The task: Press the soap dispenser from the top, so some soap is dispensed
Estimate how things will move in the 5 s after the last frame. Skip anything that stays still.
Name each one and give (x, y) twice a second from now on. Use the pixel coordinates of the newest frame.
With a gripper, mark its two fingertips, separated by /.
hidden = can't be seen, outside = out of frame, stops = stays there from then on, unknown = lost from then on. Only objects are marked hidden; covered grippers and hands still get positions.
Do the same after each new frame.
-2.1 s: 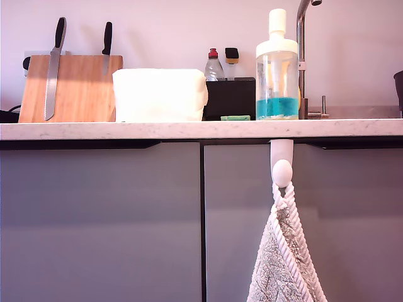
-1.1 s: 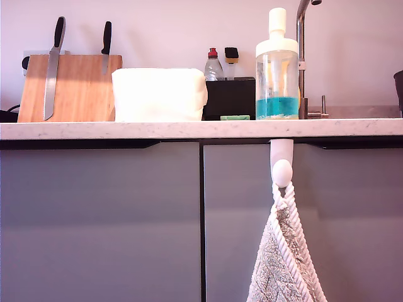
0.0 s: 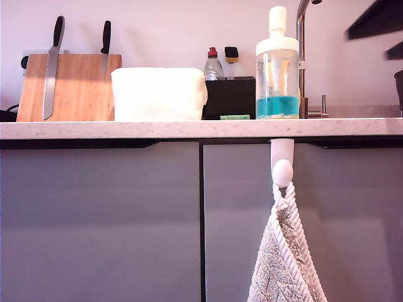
left gripper: outside outside (37, 3)/(35, 8) (62, 7)/(60, 14) outside outside (271, 0)/(268, 1) (277, 0)/(275, 3) (281, 1)/(279, 5) stops
right gripper: (346, 35)/(385, 55) (290, 74)/(327, 79) (269, 98)/(305, 99) (252, 108)/(293, 110) (253, 107)/(291, 108) stops

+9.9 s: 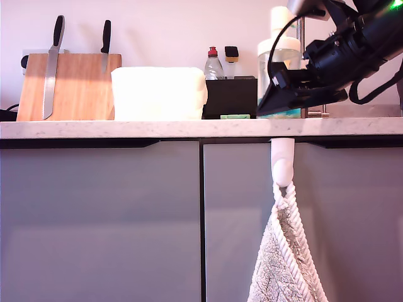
left gripper: outside outside outside outside outside (178, 5)/(175, 7) (123, 7)/(120, 10) (104, 34)/(102, 37) outside outside outside
right gripper: (257, 113)/(292, 106) (255, 110)/(291, 106) (258, 97)/(299, 94) (276, 88)/(311, 86) (302, 79)/(331, 78) (342, 66)/(357, 67) (384, 58)/(392, 59) outside outside outside outside

